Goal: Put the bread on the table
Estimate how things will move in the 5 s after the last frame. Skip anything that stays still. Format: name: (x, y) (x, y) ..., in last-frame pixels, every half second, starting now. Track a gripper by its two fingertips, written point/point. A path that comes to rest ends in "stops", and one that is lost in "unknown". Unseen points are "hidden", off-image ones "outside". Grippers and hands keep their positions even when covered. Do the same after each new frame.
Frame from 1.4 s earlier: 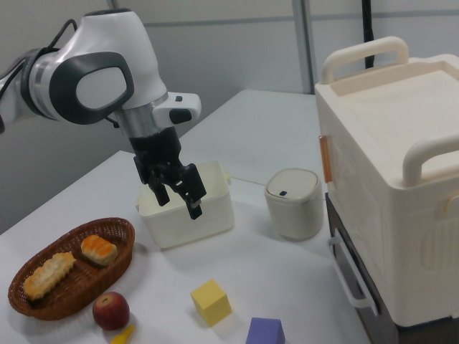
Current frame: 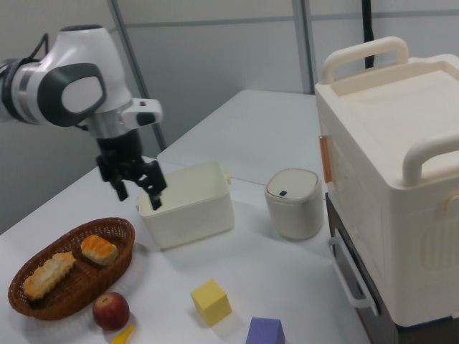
small orange-topped bread roll: (99, 250) (99, 250) (99, 250) (99, 250) (99, 250) (99, 251) (97, 249) (83, 230) (105, 230) (153, 246) (196, 259)
gripper: (159, 208)/(128, 200) (115, 205)/(84, 201) (87, 220)/(58, 218) (101, 224)/(66, 231) (114, 230)/(81, 242) (117, 247)/(86, 261) (118, 255)/(99, 265) (102, 230)/(83, 240) (112, 217)/(91, 226) (165, 231)/(142, 237) (193, 237)/(156, 244)

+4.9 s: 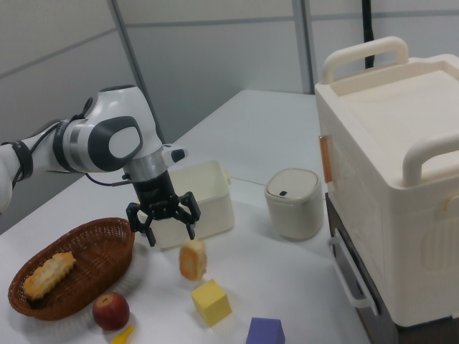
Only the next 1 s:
small orange-topped bread roll: (193, 259) (211, 259) (229, 259)
gripper: (192, 238)/(157, 245) (201, 234)/(164, 240) (196, 221)/(158, 223)

